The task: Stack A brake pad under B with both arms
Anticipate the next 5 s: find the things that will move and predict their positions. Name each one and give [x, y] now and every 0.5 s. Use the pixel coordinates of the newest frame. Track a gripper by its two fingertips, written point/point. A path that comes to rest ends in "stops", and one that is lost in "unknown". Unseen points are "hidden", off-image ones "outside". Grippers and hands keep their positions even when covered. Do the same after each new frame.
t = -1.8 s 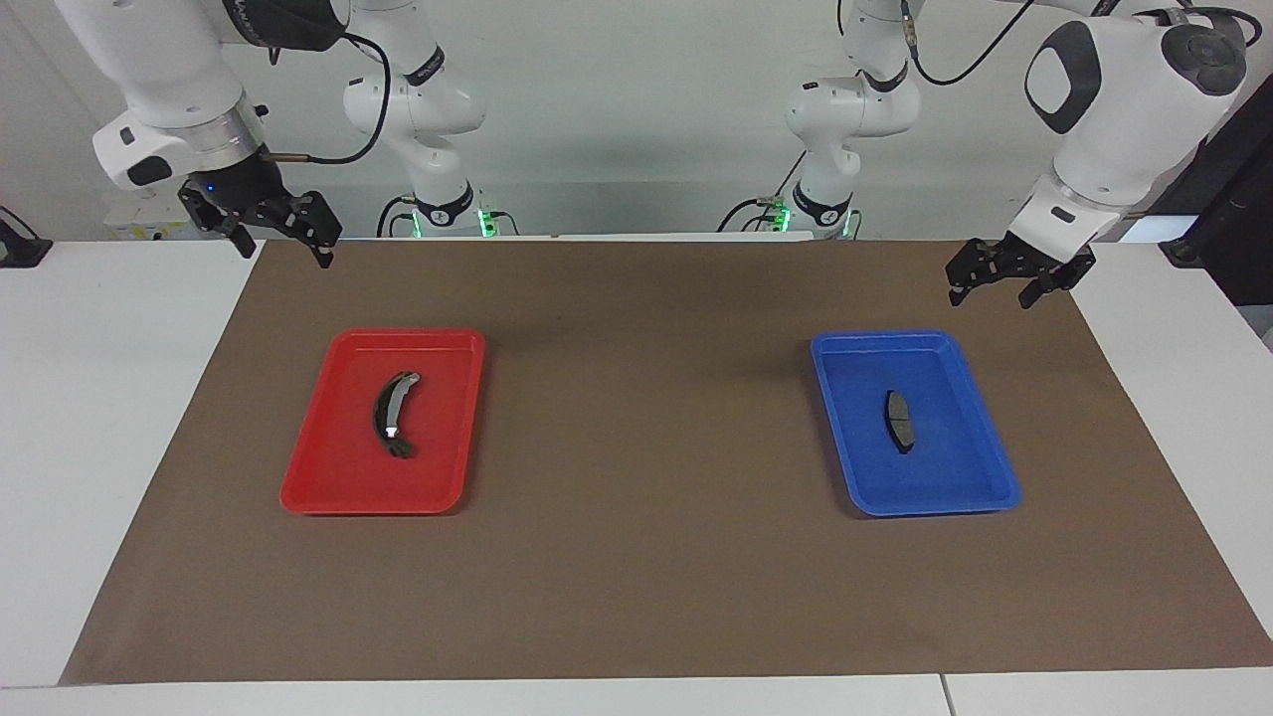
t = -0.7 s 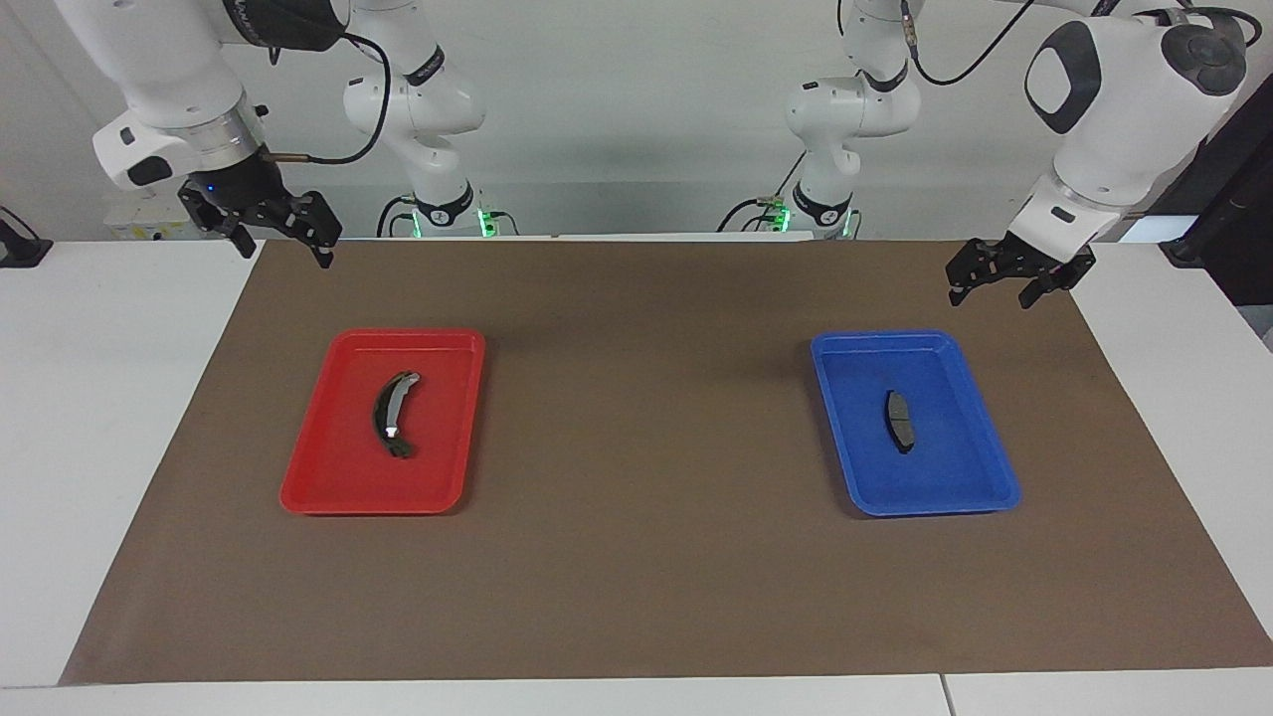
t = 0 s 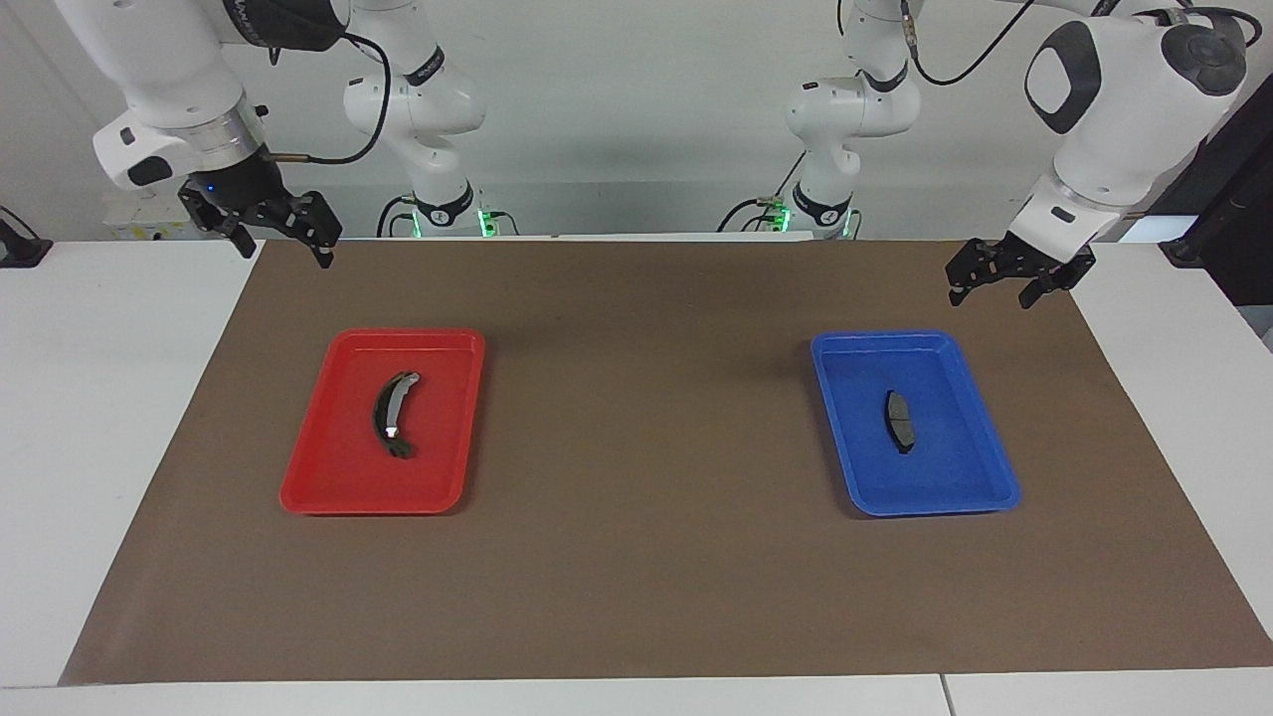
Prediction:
small dark brake pad: [899, 420] [899, 420] [899, 420] [899, 420] [899, 420] [899, 420] [901, 421] [888, 422] [791, 413] [718, 426] [700, 429]
robot's left gripper: [962, 297]/[1027, 299] [962, 303]/[1027, 304] [937, 356]/[997, 356] [889, 408]/[944, 409] [877, 432]/[928, 433] [877, 425]/[927, 426] [893, 422]/[915, 424] [883, 420]/[907, 425] [777, 407]/[801, 410] [709, 425]/[732, 429] [686, 432]/[708, 435]
robot's right gripper: [250, 251]/[322, 261] [250, 251]/[322, 261] [250, 251]/[322, 261] [251, 251]/[323, 261] [253, 253]/[324, 262] [253, 253]/[324, 263] [253, 253]/[324, 263] [264, 278]/[333, 287] [323, 354]/[382, 357] [353, 402]/[407, 401] [360, 411]/[412, 409]

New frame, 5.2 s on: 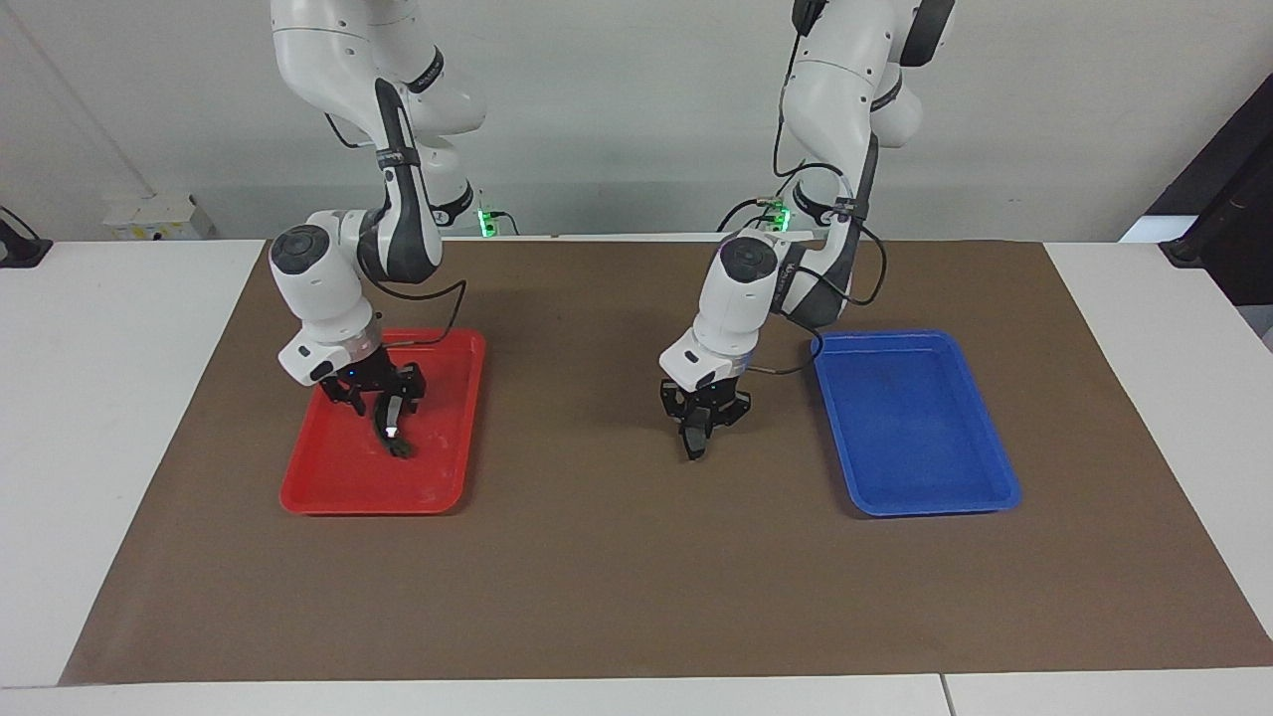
curved brake shoe: [396, 414] [397, 411] [398, 403] [490, 396] [589, 419] [645, 427] [684, 424] [690, 426] stops
robot's left gripper: [683, 430]/[705, 434] [678, 426]/[726, 433] [736, 413]/[792, 419] [870, 362]/[930, 376] [946, 298]/[1011, 311] [968, 261]/[1035, 273] stops
robot's right gripper: [362, 412]/[411, 410] [376, 414]/[401, 413] [373, 402]/[399, 399] [472, 389]/[498, 390] [574, 410]/[600, 416] [629, 419]/[653, 424] [663, 416]/[687, 422] [667, 420]/[691, 425] [669, 422]/[701, 428] [631, 400]/[688, 414] [430, 368]/[497, 382]

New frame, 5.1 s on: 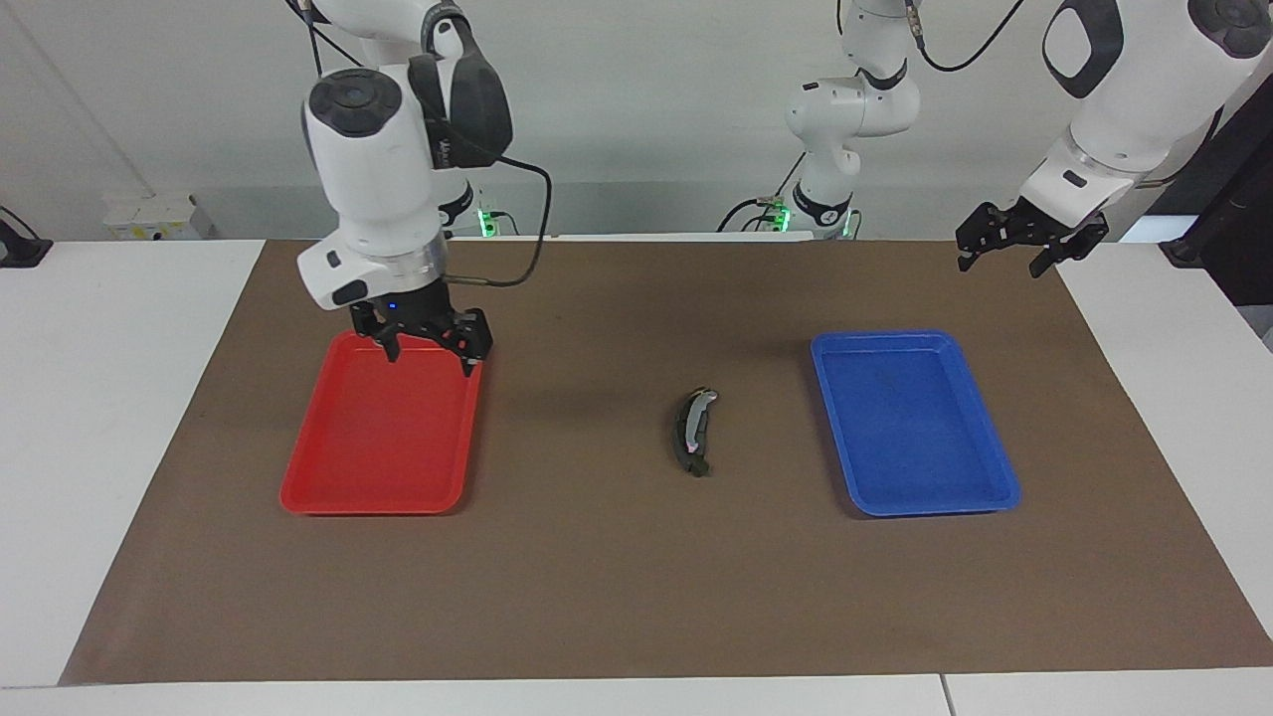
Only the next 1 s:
robot's right gripper: [398, 358]/[467, 371] [258, 286]/[329, 299] [250, 247]/[317, 262]

